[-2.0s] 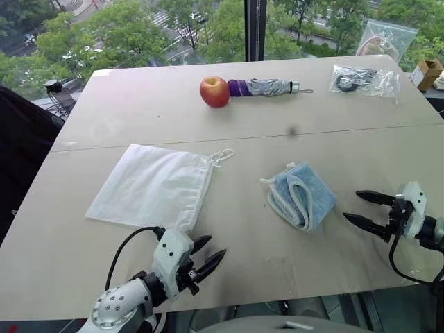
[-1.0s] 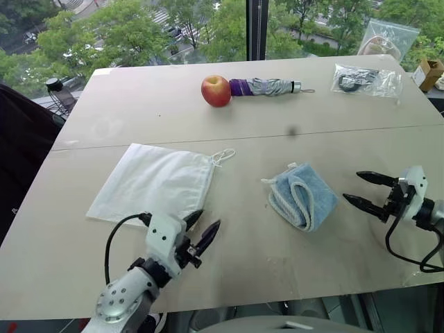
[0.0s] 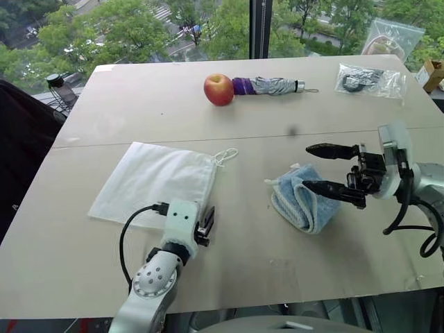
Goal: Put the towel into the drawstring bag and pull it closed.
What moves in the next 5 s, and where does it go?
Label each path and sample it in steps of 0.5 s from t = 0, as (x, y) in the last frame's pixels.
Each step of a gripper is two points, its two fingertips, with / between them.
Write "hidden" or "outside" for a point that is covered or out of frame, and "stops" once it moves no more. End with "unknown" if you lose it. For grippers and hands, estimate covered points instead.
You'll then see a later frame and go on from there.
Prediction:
white drawstring bag: (155, 187) (153, 182) (149, 179) (173, 149) (196, 139) (195, 142) (191, 142) (187, 143) (176, 142) (173, 146) (197, 146)
left gripper: (195, 205)/(214, 206) (184, 205)/(198, 208) (182, 200)/(187, 200) (180, 169)/(185, 170) (202, 162)/(206, 165) (201, 163)/(221, 182) (207, 169)/(210, 171) (204, 169)/(207, 170) (198, 158)/(200, 160) (201, 162)/(203, 163) (216, 162)/(219, 164)
right gripper: (305, 149)/(302, 182) (308, 149)/(305, 182) (309, 150)/(306, 184) (306, 146)/(300, 178) (296, 144)/(286, 176) (289, 150)/(278, 182) (288, 149)/(277, 181) (289, 149)/(277, 181) (289, 150)/(277, 182) (289, 150)/(278, 181) (244, 141)/(234, 175)

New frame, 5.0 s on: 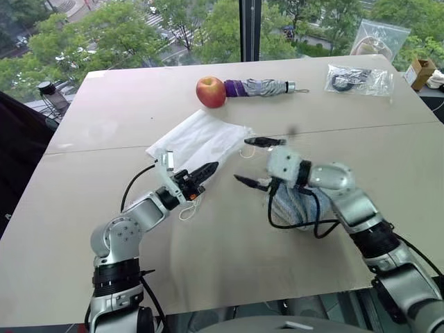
white drawstring bag: (197, 146) (203, 147) (207, 149) (211, 126) (223, 125) (221, 135) (219, 138) (219, 137) (220, 136) (225, 131) (205, 96)
folded blue towel: (302, 197) (302, 197) (302, 197) (302, 197) (302, 197) (298, 197) (293, 203) (278, 183) (263, 163) (246, 170) (238, 132)
left gripper: (216, 162)/(219, 164) (216, 161)/(218, 163) (216, 162)/(218, 164) (186, 112)/(189, 114) (201, 110)/(206, 112) (207, 124)/(212, 126) (207, 132)/(211, 133) (212, 132)/(216, 133) (217, 131)/(221, 133) (227, 132)/(231, 134) (241, 151)/(245, 153)
right gripper: (244, 141)/(234, 175) (232, 146)/(230, 178) (228, 171)/(229, 176) (232, 176)/(232, 180) (266, 140)/(253, 172) (310, 177)/(298, 190) (300, 187)/(295, 203) (283, 173)/(279, 181) (267, 160)/(264, 160) (247, 169)/(244, 167) (243, 135)/(241, 137)

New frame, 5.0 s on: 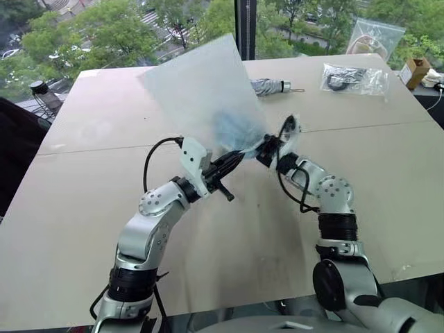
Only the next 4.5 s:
white drawstring bag: (205, 96) (225, 132) (229, 137) (228, 137) (225, 137) (222, 137) (219, 137) (220, 136) (239, 118) (246, 128)
folded blue towel: (238, 132) (243, 142) (241, 144) (239, 145) (239, 145) (237, 147) (235, 147) (234, 146) (242, 118) (245, 129)
left gripper: (241, 151)/(245, 153) (237, 138)/(241, 140) (224, 123)/(228, 125) (223, 125)/(227, 127) (210, 123)/(217, 125) (173, 120)/(190, 128) (204, 176)/(217, 188) (201, 162)/(205, 166) (113, 123)/(117, 124) (68, 123)/(73, 123)
right gripper: (243, 135)/(241, 137) (241, 137)/(239, 139) (262, 154)/(255, 160) (289, 143)/(277, 156) (294, 124)/(291, 128) (291, 119)/(286, 122) (287, 119)/(282, 123) (290, 115)/(286, 119) (344, 92)/(339, 94) (355, 101)/(351, 103)

